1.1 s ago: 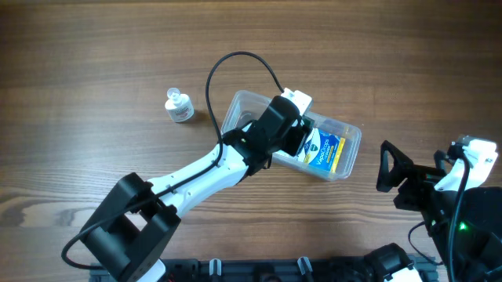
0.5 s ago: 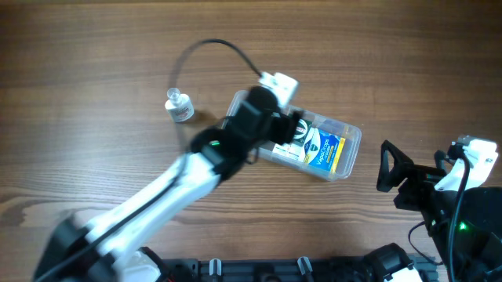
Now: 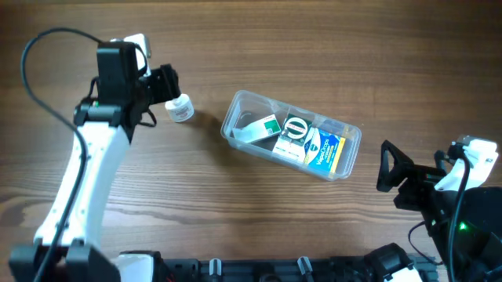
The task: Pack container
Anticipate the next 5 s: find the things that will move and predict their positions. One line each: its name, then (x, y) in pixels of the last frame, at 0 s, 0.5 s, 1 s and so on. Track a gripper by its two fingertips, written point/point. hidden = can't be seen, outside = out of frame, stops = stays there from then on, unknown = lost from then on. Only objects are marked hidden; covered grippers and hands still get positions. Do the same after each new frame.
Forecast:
small white bottle: (180, 107) (180, 107) (186, 111) (210, 96) (250, 130) hidden (263, 140) stops
robot's left gripper: (149, 82)/(176, 76) (168, 92)/(186, 89) (174, 97)/(183, 97) (202, 84)/(212, 87) (254, 114)/(263, 117) (257, 124)/(269, 127) (234, 103)/(278, 111) (138, 153)/(190, 155) (152, 146)/(202, 151) (134, 143)/(179, 145) (169, 162)/(204, 172)

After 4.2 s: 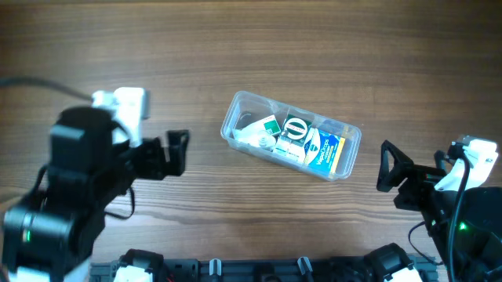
robot's left gripper: (140, 130)/(188, 134) (155, 152)/(194, 160) (169, 161)/(204, 173) stops
robot's right gripper: (386, 148)/(435, 156) (386, 148)/(435, 156) (386, 148)/(435, 156) (386, 148)/(435, 156) (386, 148)/(435, 156) (395, 144)/(437, 161) (353, 167)/(386, 175) stops

